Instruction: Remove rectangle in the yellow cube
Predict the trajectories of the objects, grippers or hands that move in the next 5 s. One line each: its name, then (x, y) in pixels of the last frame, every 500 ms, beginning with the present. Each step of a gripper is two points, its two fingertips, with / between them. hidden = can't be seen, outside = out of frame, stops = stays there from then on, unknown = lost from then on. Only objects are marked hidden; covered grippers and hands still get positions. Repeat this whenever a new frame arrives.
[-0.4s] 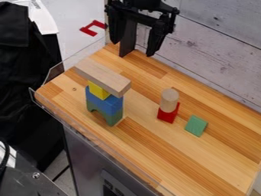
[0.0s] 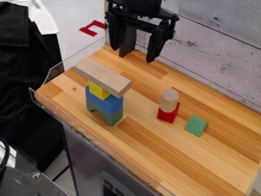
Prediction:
wooden rectangular block: (103, 77) (103, 77) (103, 77) (103, 77) (103, 77) (103, 77) (103, 77) (103, 77) (103, 74) (113, 55) (132, 54)
black robot gripper: (114, 50)/(149, 62) (108, 55)/(140, 60) (101, 60)/(131, 57) (95, 65)/(122, 54) (90, 69)/(117, 55) (85, 78)/(114, 64) (87, 81)/(115, 66) (92, 84)/(116, 72) (95, 83)/(114, 73) (105, 63)/(123, 53) (125, 62)/(141, 54)

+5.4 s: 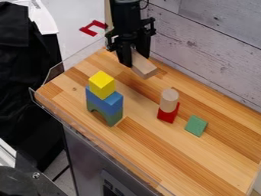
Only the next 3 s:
wooden rectangular block: (136, 60) (132, 77) (131, 87) (132, 88) stops
black robot gripper: (128, 67)/(144, 60) (124, 84)/(141, 76) (119, 87)/(138, 78) (113, 70)/(136, 62) (106, 47)/(136, 41) (100, 20)/(138, 22) (100, 22)/(136, 29)

